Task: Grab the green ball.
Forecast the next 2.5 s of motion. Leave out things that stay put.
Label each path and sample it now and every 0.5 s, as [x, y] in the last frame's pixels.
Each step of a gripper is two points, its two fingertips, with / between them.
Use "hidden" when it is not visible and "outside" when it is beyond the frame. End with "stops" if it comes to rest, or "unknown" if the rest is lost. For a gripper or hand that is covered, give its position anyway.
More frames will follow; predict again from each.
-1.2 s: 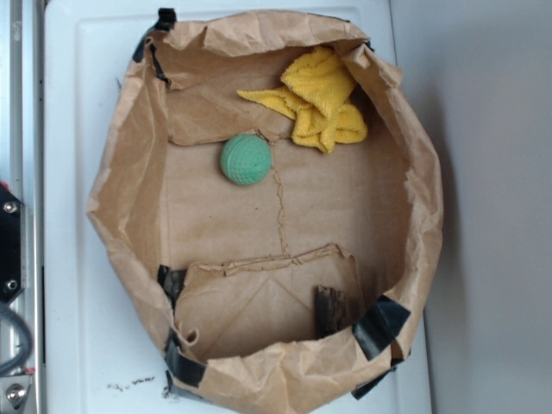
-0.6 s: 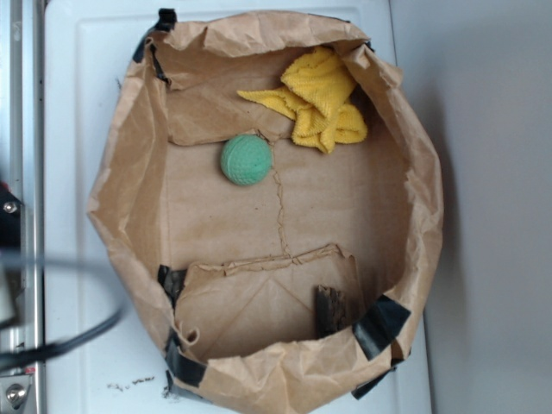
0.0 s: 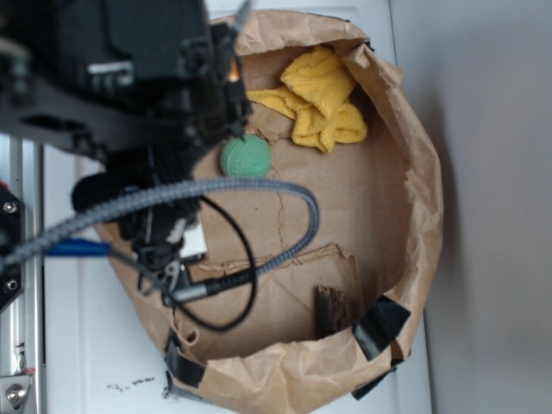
black robot gripper: [181, 177]/[181, 91] [213, 179]/[213, 94] [243, 191]/[243, 112] [249, 181]/[247, 127] [239, 171]/[237, 124] [229, 166]/[227, 118]

